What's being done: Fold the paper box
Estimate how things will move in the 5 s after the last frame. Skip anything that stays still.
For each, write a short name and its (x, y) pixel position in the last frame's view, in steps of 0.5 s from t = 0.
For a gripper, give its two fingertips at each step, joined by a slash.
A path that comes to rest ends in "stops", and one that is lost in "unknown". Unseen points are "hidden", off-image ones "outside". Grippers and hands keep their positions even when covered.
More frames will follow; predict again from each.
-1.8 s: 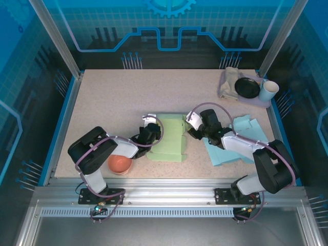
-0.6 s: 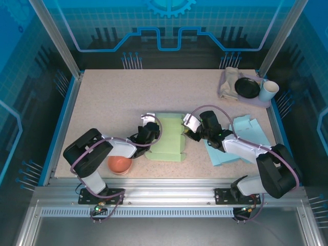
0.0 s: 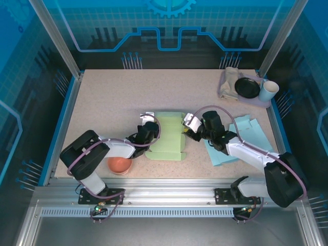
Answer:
green paper box: (167, 136) (163, 137) (160, 139) (159, 139) (159, 139) (159, 139) (162, 139) (164, 139) (166, 138) (169, 137) (173, 135)
robot's left gripper: (152, 122)/(153, 122) (144, 121)/(145, 121) (145, 122)/(146, 122) (147, 123)/(148, 123) (147, 123)/(147, 123) (147, 123)/(148, 123) (146, 122)/(147, 122) (148, 123)/(149, 123) (152, 124)/(153, 124) (153, 123)/(154, 124) (156, 126)/(156, 126)
robot's right gripper: (185, 129)/(189, 123) (191, 125)/(197, 118) (186, 130)/(190, 122) (184, 132)/(188, 123) (183, 134)/(185, 126) (181, 135)/(183, 127) (179, 134)/(181, 126) (179, 133)/(181, 127) (180, 130)/(183, 125) (180, 128)/(184, 122) (183, 124)/(187, 120)

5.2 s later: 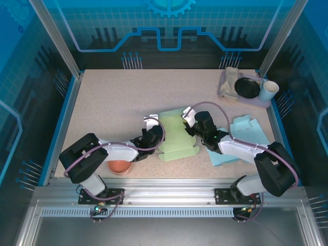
robot's left gripper: (157, 124)/(158, 124) (159, 124)/(160, 124) (155, 126)/(156, 126) (153, 128)/(154, 128) (153, 127)/(154, 127) (150, 127)/(151, 127) (147, 125)/(148, 125) (154, 125)/(155, 125) (157, 123)/(158, 123) (154, 125)/(160, 126) (155, 124)/(164, 126)
robot's right gripper: (187, 120)/(190, 117) (191, 113)/(195, 111) (184, 117)/(190, 114) (181, 118)/(187, 115) (183, 117)/(188, 114) (178, 120)/(184, 116) (178, 119)/(186, 115) (183, 118)/(192, 115) (187, 118)/(195, 116) stops

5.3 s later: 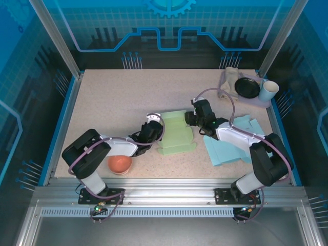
green paper box: (175, 132) (175, 130) (173, 128) (170, 139) (161, 141) (165, 138) (166, 137) (166, 136) (166, 135) (172, 133) (180, 134)
robot's left gripper: (152, 124)/(160, 126) (157, 124)/(162, 126) (159, 119)/(160, 120) (163, 107)/(163, 108) (169, 122)/(169, 122) (171, 122)/(168, 127) (174, 119)/(171, 126) (173, 109)/(176, 117) (143, 123)/(154, 126) (149, 132)/(155, 133) (169, 127)/(169, 127)
robot's right gripper: (188, 115)/(196, 114) (187, 113)/(195, 111) (188, 113)/(197, 111) (208, 106)/(220, 104) (217, 117)/(232, 115) (217, 116)/(232, 115) (216, 117)/(231, 115) (216, 117)/(231, 115) (209, 119)/(223, 117) (207, 120)/(220, 118) (195, 124)/(206, 120)

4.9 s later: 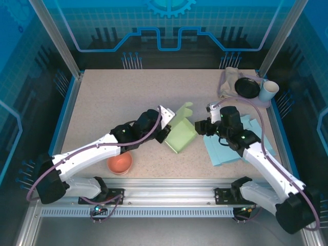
green paper box: (180, 130) (177, 137) (176, 134) (176, 133) (177, 133) (177, 133) (177, 133) (176, 133) (176, 135) (174, 139) (175, 141)
robot's right gripper: (197, 123)/(208, 119) (189, 129)/(196, 127) (190, 131)/(194, 131) (193, 135)/(197, 135) (193, 131)/(197, 131) (202, 122)/(210, 120) (196, 124)/(203, 119) (198, 120)/(205, 115) (192, 124)/(197, 117) (188, 131)/(192, 123) (184, 137)/(187, 128)

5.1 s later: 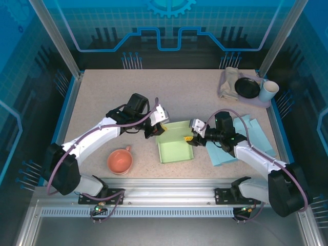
robot's right gripper: (184, 138)/(186, 128) (188, 135)/(192, 124) (193, 130)/(198, 120) (191, 132)/(195, 121) (187, 137)/(189, 126) (188, 137)/(191, 125) (194, 128)/(199, 118) (190, 134)/(194, 123) (188, 137)/(191, 126) (188, 138)/(189, 131) (188, 136)/(188, 136)

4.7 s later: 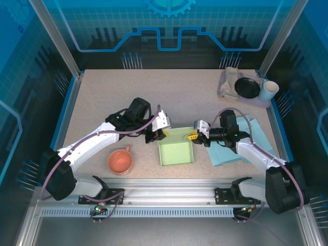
green paper box: (176, 146) (174, 141) (174, 140) (174, 138) (174, 136) (172, 137) stops
robot's left gripper: (168, 135)/(168, 135) (165, 126)/(167, 131) (144, 102)/(157, 105) (145, 114)/(159, 106) (147, 118)/(161, 107) (159, 127)/(171, 118) (157, 132)/(169, 125) (149, 133)/(161, 126) (148, 135)/(160, 129) (148, 138)/(161, 132) (148, 136)/(162, 131)
robot's right gripper: (188, 137)/(188, 134) (188, 133)/(188, 133) (191, 126)/(191, 126) (189, 129)/(189, 129) (188, 131)/(188, 131) (185, 131)/(185, 131) (183, 138)/(184, 132) (185, 135)/(189, 126) (189, 126)/(198, 118) (183, 130)/(195, 124) (185, 133)/(196, 128)

